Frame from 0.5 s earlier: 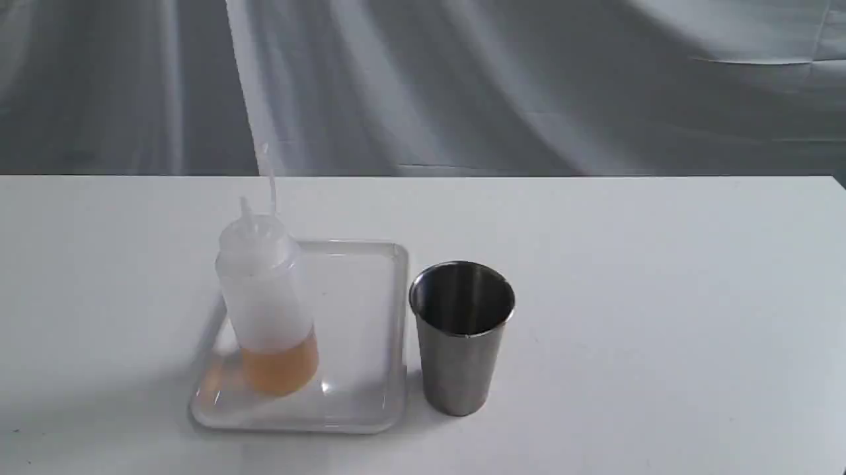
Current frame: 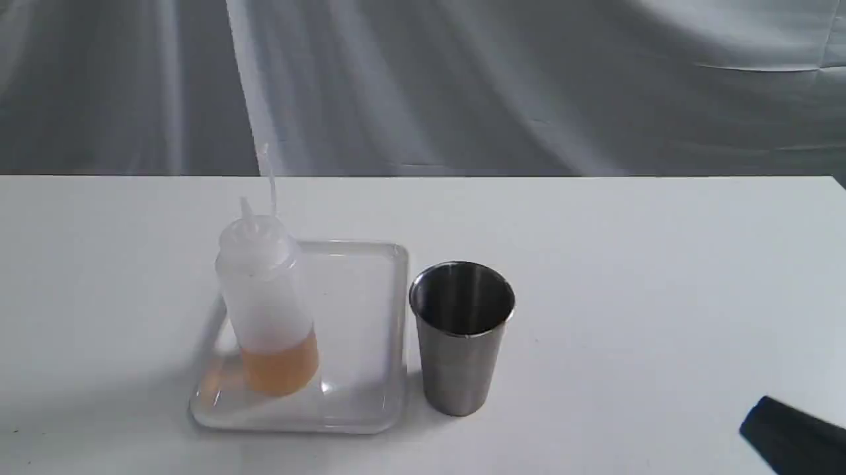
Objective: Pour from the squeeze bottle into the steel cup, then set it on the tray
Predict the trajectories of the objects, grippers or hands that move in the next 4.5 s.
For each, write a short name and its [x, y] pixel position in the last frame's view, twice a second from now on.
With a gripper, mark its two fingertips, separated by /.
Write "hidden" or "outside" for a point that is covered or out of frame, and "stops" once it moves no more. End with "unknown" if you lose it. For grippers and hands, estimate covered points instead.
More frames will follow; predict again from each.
robot's right gripper: [736, 420]/[736, 420] outside outside outside outside outside stops

